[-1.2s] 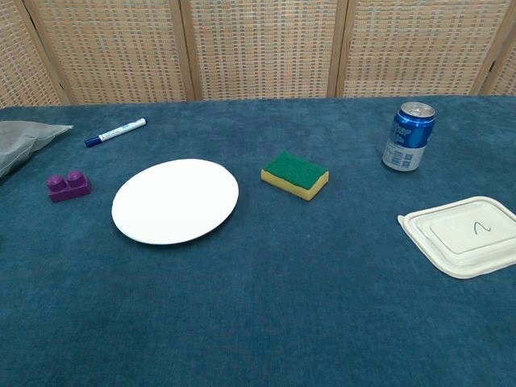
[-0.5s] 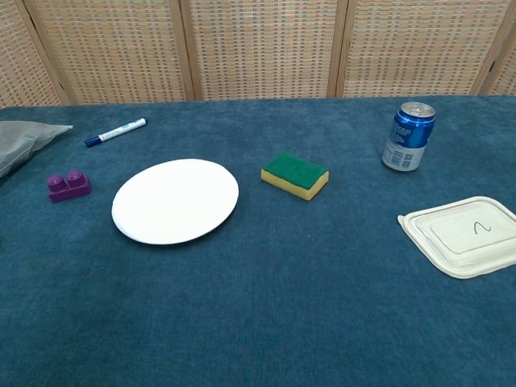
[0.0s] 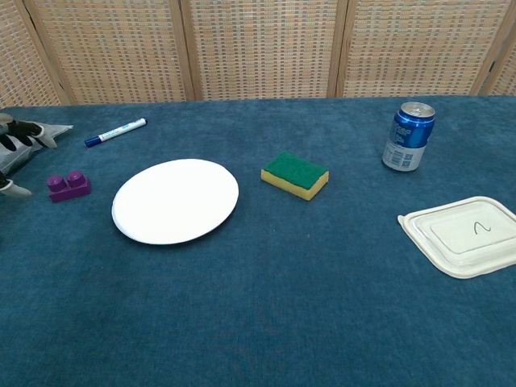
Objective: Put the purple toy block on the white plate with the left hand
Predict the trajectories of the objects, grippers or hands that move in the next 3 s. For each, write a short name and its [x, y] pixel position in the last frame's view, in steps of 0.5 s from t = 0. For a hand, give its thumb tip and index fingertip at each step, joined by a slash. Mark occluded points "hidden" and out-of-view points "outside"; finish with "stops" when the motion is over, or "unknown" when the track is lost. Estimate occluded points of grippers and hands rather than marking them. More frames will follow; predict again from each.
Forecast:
purple toy block: [69, 186] [69, 186] [69, 184] [85, 166] [125, 160] [160, 180] [164, 194]
left robot hand: [31, 193]/[56, 147] [66, 187]/[78, 165] [78, 188]/[85, 174] [94, 170]/[101, 155] [134, 166]/[142, 149] [169, 187]/[177, 171] [160, 193]/[184, 133]

